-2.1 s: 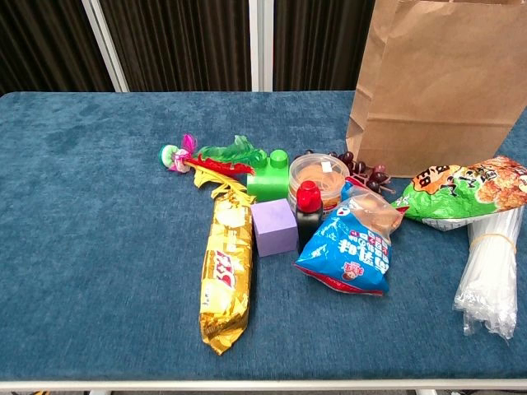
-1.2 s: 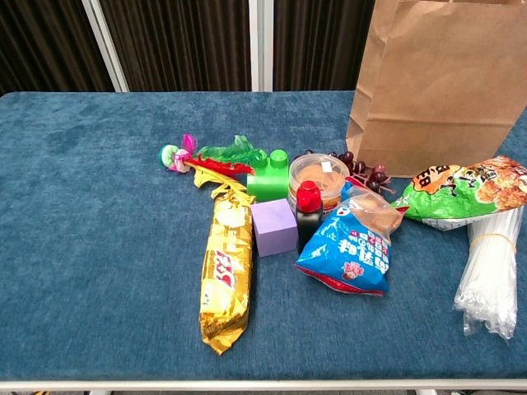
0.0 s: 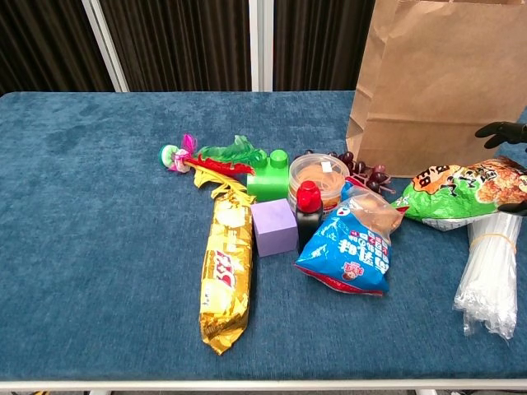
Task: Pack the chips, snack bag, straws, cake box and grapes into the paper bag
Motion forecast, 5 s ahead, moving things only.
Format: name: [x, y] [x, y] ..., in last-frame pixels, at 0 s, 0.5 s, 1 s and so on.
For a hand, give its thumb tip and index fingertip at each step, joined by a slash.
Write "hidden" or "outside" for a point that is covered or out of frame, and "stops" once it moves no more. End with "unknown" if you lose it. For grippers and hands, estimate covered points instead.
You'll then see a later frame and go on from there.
green chips bag: [464, 193] [459, 196] [456, 160] [458, 100] hidden hidden hidden [483, 2] [495, 3] [505, 5] hidden
white and black robot hand: [498, 208]/[485, 146] [487, 209]/[473, 171] [477, 169]/[475, 137] [489, 109]/[487, 69] outside outside outside outside outside outside outside

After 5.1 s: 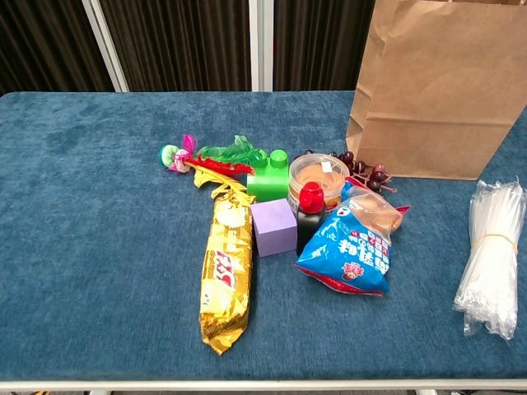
blue snack bag: [352, 240] [352, 240] [352, 240] [352, 240] [352, 240] [352, 241] [355, 250] [359, 260] [358, 263] [368, 246] [386, 196]
white and black robot hand: outside outside outside [438, 226]/[373, 170] [414, 242]/[345, 180] [404, 247]/[339, 187] [405, 258]/[341, 200] [408, 265]/[348, 213] [399, 267]/[349, 220] [401, 247]/[362, 202] [415, 195]/[386, 150]

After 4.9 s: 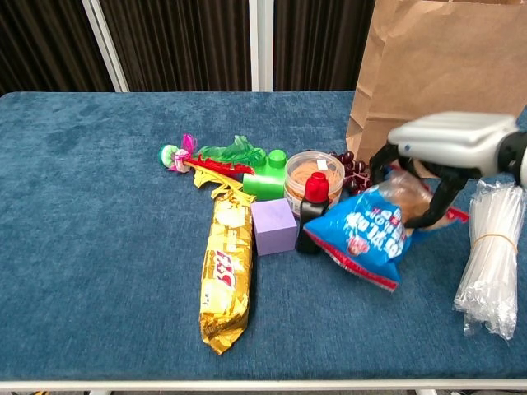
blue snack bag: [379, 228] [416, 67] hidden hidden hidden [498, 1] [504, 1] hidden hidden hidden hidden
white and black robot hand: [406, 225]/[375, 184] [451, 71]/[427, 15] outside outside outside outside outside outside outside [525, 115]/[438, 67] [525, 221]/[476, 166]

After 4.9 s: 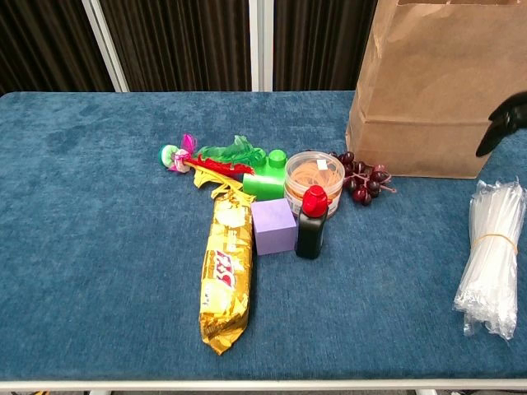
bundle of clear wrapped straws: [492, 260] [492, 260] [492, 260] [490, 260] [485, 250] [476, 194] hidden hidden hidden hidden [465, 1]
white and black robot hand: [525, 210]/[478, 155] [525, 267]/[471, 213] [525, 270]/[459, 216] [515, 267]/[465, 229] [500, 256]/[476, 231] [492, 202]/[464, 173] outside outside outside outside outside

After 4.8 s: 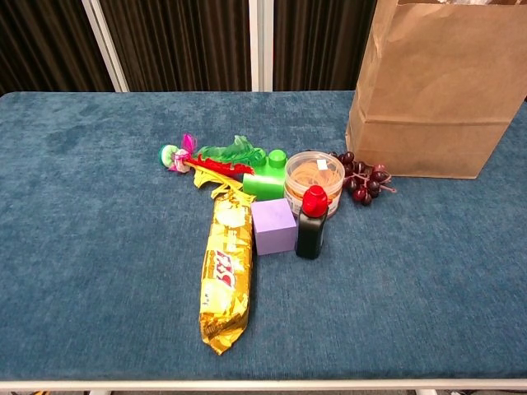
bundle of clear wrapped straws: [465, 1] [466, 1] [446, 2] [420, 2] stops
white and black robot hand: outside outside outside outside outside [366, 123]/[318, 69] [383, 173]/[321, 118] [352, 195]/[288, 142] [336, 203]/[278, 154] [332, 207]/[285, 166] [333, 203]/[292, 167]

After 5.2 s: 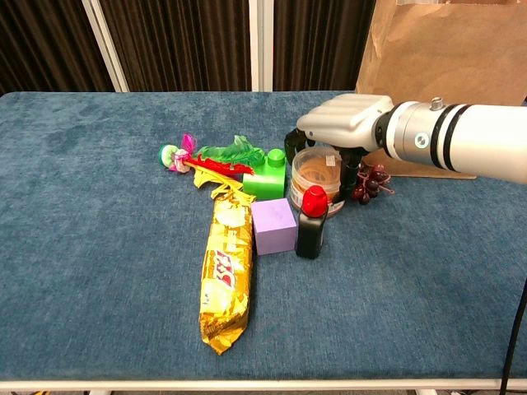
round clear plastic box: [319, 181] [294, 123] hidden hidden hidden hidden hidden hidden hidden hidden hidden
white and black robot hand: [333, 201]/[292, 165] [311, 146]/[266, 104] outside outside outside outside outside outside outside outside outside

